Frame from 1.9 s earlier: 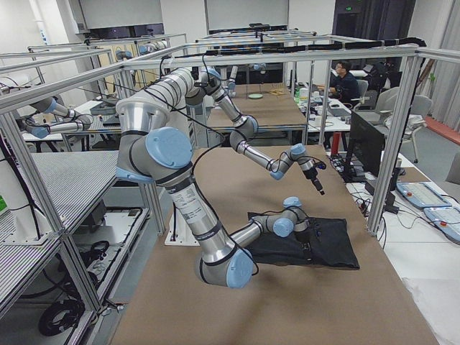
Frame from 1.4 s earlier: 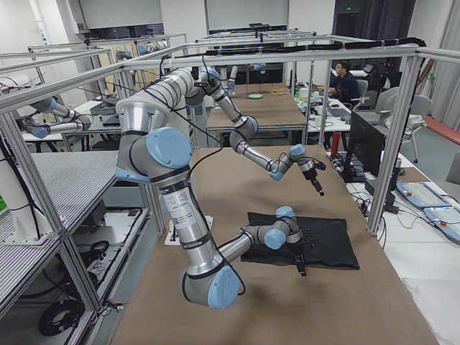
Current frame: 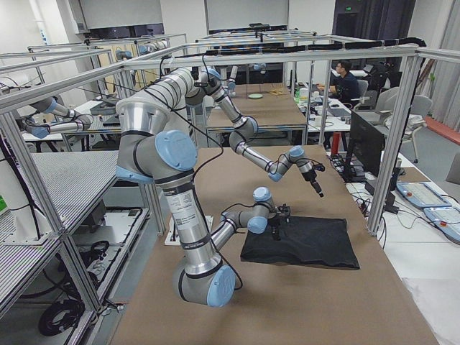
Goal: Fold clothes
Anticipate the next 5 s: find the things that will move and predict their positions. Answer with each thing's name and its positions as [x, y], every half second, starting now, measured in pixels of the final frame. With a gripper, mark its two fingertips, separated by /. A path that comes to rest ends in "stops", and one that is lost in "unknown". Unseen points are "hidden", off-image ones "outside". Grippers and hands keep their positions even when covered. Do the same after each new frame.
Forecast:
left gripper: [277, 240]/[275, 238] [274, 246]/[273, 243] [271, 252]/[270, 248] [268, 257]/[267, 252] [262, 257]/[261, 252] [257, 258]/[256, 254] [252, 262]/[251, 259] [249, 263]/[249, 261] [250, 258]/[249, 256] [250, 252]/[249, 250] [250, 250]/[249, 248]
right gripper: [321, 197]/[323, 196] [321, 197]/[323, 196] [321, 197]/[323, 196] [321, 197]/[323, 196] [321, 198]/[323, 196] [320, 198]/[323, 197] [320, 199]/[322, 197] [318, 199]/[320, 197] [311, 197]/[315, 196] [305, 195]/[311, 195] [284, 196]/[290, 196]

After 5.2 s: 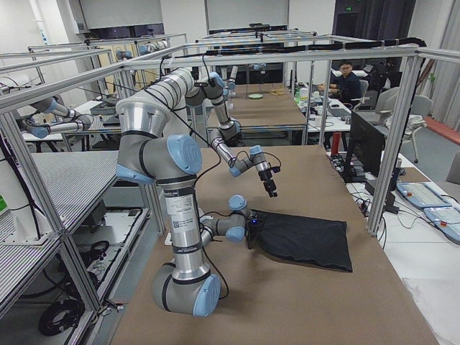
black garment: [302, 239] [302, 239] [302, 239] [302, 239] [302, 239] [294, 239] [286, 238] [279, 238] [285, 239] [290, 240] [291, 240]
left gripper: [250, 249]/[249, 248] [250, 249]/[250, 248] [251, 249]/[250, 247] [251, 249]/[250, 247] [252, 249]/[251, 247] [249, 248]/[248, 247] [246, 247]/[245, 246] [245, 247]/[244, 245] [263, 248]/[262, 246] [279, 249]/[278, 247] [286, 251]/[285, 248]
right gripper: [271, 198]/[276, 196] [264, 203]/[269, 201] [258, 208]/[262, 207] [253, 211]/[257, 210] [252, 211]/[255, 210] [251, 204]/[253, 203] [249, 197]/[251, 196] [250, 191]/[252, 190] [268, 192]/[271, 191] [285, 194]/[287, 193] [289, 198]/[292, 197]

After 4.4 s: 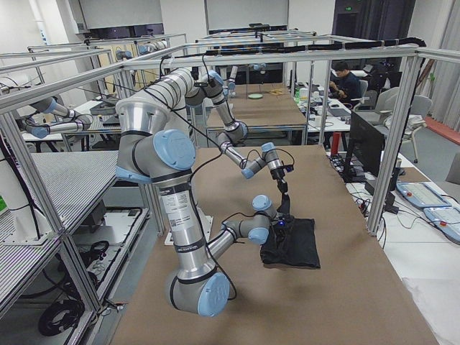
left gripper: [278, 249]/[277, 247] [285, 251]/[284, 248] [290, 252]/[289, 248] [283, 239]/[280, 236] [283, 234]/[280, 231] [294, 241]/[291, 238] [305, 247]/[302, 244] [319, 247]/[316, 243] [334, 249]/[330, 244] [357, 271]/[345, 261] [375, 288]/[356, 275]
right gripper: [284, 193]/[286, 193] [288, 197]/[291, 196] [292, 200]/[297, 199] [299, 192]/[305, 190] [302, 187]/[310, 185] [302, 187]/[309, 185] [302, 187]/[309, 185] [303, 186]/[310, 184] [305, 182]/[311, 180] [306, 165]/[310, 163] [306, 151]/[308, 149]

